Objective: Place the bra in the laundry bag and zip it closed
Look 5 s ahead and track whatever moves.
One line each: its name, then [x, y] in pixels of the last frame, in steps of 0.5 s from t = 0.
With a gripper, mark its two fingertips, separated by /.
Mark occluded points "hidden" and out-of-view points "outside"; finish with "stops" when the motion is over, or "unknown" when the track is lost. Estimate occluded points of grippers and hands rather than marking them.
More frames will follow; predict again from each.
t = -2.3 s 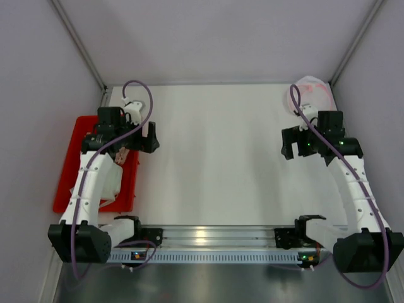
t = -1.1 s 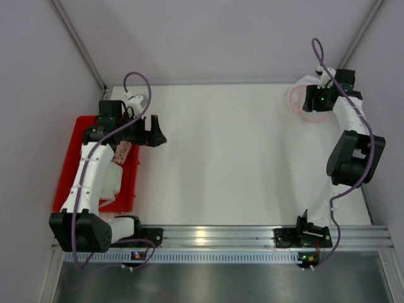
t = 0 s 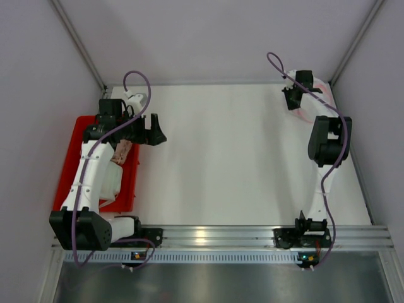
pink-rimmed mesh laundry bag: [311, 100] [294, 117] [277, 134] [263, 144] [253, 148] [246, 153] [238, 153] [231, 152] [229, 151] [226, 150] [233, 162]
robot's left gripper: [148, 136]/[166, 139] [147, 136]/[165, 139] [146, 135]/[164, 138] [147, 135]/[165, 138] [149, 135]/[166, 139] [149, 135]/[166, 139] [150, 136]/[167, 139] [159, 134]/[174, 147] [219, 153]/[223, 175] [232, 155]/[236, 168] [231, 156]/[231, 156]
robot's right gripper: [289, 107]/[290, 107] [303, 95]/[303, 95] [266, 130]/[266, 130] [236, 134]/[245, 129] [281, 130]/[289, 132] [268, 150]/[273, 154] [261, 163]/[261, 164] [256, 154]/[256, 154] [252, 152]/[252, 152] [246, 150]/[246, 150] [254, 134]/[260, 136]

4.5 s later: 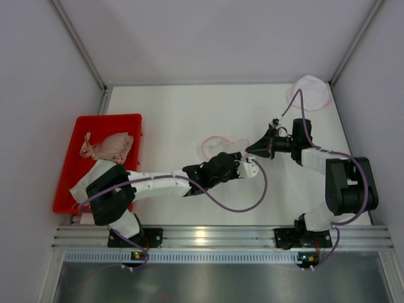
pink-rimmed mesh laundry bag: [225, 150] [234, 163] [235, 169] [235, 171] [235, 170] [253, 156] [269, 149] [269, 155] stops
robot's left gripper: [233, 156]/[236, 166] [231, 156]/[231, 156] [229, 155]/[229, 155] [232, 160]/[232, 160] [225, 153]/[227, 157] [190, 132]/[199, 138] [153, 132]/[168, 135] [117, 151]/[133, 151] [95, 178]/[110, 178] [94, 195]/[111, 196] [107, 194]/[107, 194]
robot's right gripper: [246, 150]/[246, 150] [256, 134]/[262, 135] [258, 152]/[264, 135] [245, 169]/[247, 153] [245, 150]/[245, 150] [264, 124]/[264, 124] [298, 134]/[298, 134] [306, 143]/[314, 151] [306, 138]/[319, 148] [301, 134]/[315, 142] [301, 133]/[315, 140]

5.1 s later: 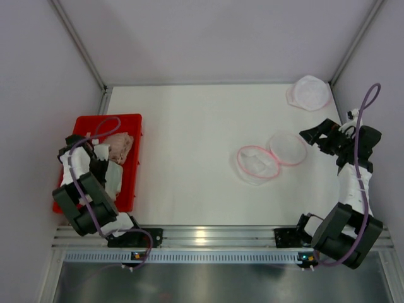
pale green bra: [100, 181] [102, 181] [109, 177] [141, 159] [173, 141] [189, 153] [200, 173] [204, 181] stops
robot's left gripper: [104, 188]/[104, 188] [92, 185]/[112, 186] [105, 196]/[109, 196] [92, 162]/[92, 162] [147, 129]/[147, 129] [171, 151]/[182, 158] [158, 157]/[167, 157] [126, 128]/[134, 123] [129, 132]/[137, 127] stops
robot's right gripper: [301, 132]/[315, 140] [300, 131]/[314, 138] [300, 132]/[314, 138] [300, 130]/[315, 136] [298, 128]/[313, 133] [265, 142]/[279, 138] [227, 155]/[233, 148] [191, 174]/[194, 167] [188, 174]/[189, 171] [187, 180]/[189, 171] [185, 175]/[185, 175]

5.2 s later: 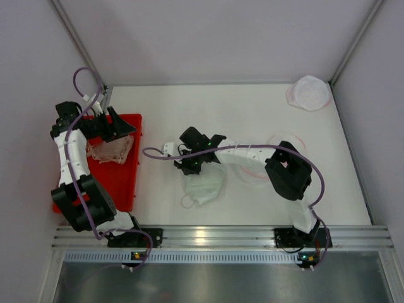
pale green bra: [204, 181] [204, 181] [194, 180] [184, 180] [183, 185] [179, 186] [175, 193] [170, 194] [170, 194] [170, 193] [186, 168]
robot's left gripper: [128, 133]/[136, 129] [127, 133]/[136, 129] [127, 133]/[135, 129] [129, 138]/[137, 135] [146, 153]/[151, 151] [152, 157]/[156, 156] [152, 161]/[160, 157] [147, 160]/[156, 156] [143, 154]/[153, 152] [141, 150]/[151, 148] [150, 149]/[159, 147]
robot's right gripper: [185, 175]/[185, 174] [186, 181]/[186, 169] [187, 178]/[187, 178] [186, 167]/[186, 167] [185, 179]/[185, 179] [178, 175]/[178, 175] [171, 188]/[171, 183] [177, 172]/[179, 163] [175, 177]/[185, 172] [173, 190]/[180, 191] [186, 161]/[186, 161]

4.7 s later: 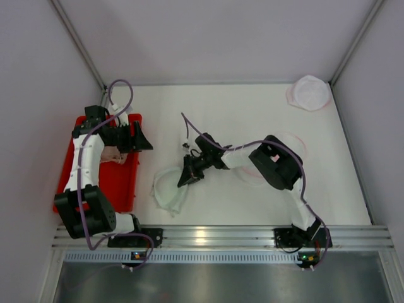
pink-rimmed mesh laundry bag: [269, 158] [269, 158] [269, 158] [269, 158] [269, 158] [269, 158] [265, 160] [251, 162] [237, 164] [232, 162] [231, 162]
pale green bra: [170, 189] [201, 148] [230, 116] [255, 129] [281, 142] [279, 148] [258, 157] [242, 162] [228, 167] [223, 167] [222, 168]
robot's left gripper: [142, 150]/[153, 148] [153, 146]/[163, 145] [188, 141]/[195, 141] [231, 161]/[239, 161] [238, 167]/[244, 166] [243, 163]/[243, 163] [242, 163]/[242, 163] [243, 159]/[243, 159] [235, 157]/[235, 157] [224, 161]/[224, 161] [222, 161]/[222, 161]
robot's right gripper: [179, 186]/[179, 186] [190, 145]/[190, 145] [246, 119]/[246, 119] [288, 138]/[289, 138] [289, 147]/[289, 147] [285, 151]/[285, 151] [263, 160]/[263, 160] [249, 160]/[249, 160] [236, 171]/[236, 171] [244, 156]/[251, 151] [254, 146]/[264, 145]

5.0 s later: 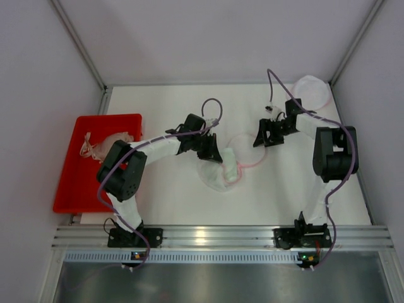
pink-rimmed mesh laundry bag: [231, 162] [233, 159] [236, 156] [237, 154] [237, 153] [237, 150] [235, 150] [233, 150] [232, 152] [234, 152] [235, 154]
pale green bra: [222, 168] [224, 165] [225, 161] [226, 160] [226, 161] [224, 162] [222, 161] [220, 161] [218, 166] stops
robot's left gripper: [222, 161]/[222, 161] [218, 161]/[218, 161] [205, 145]/[205, 145] [202, 142]/[208, 143] [232, 147]/[234, 147] [228, 162]/[228, 162] [221, 159]/[224, 159] [217, 139]/[220, 139] [215, 157]/[218, 157] [207, 140]/[217, 143] [191, 158]/[199, 159]
robot's right gripper: [254, 146]/[264, 146] [254, 147]/[254, 147] [269, 127]/[269, 127] [267, 140]/[267, 140] [265, 135]/[265, 135] [266, 133]/[266, 133] [265, 132]/[265, 132] [264, 135]/[265, 135] [264, 128]/[264, 128] [266, 130]/[266, 130] [266, 133]/[266, 133]

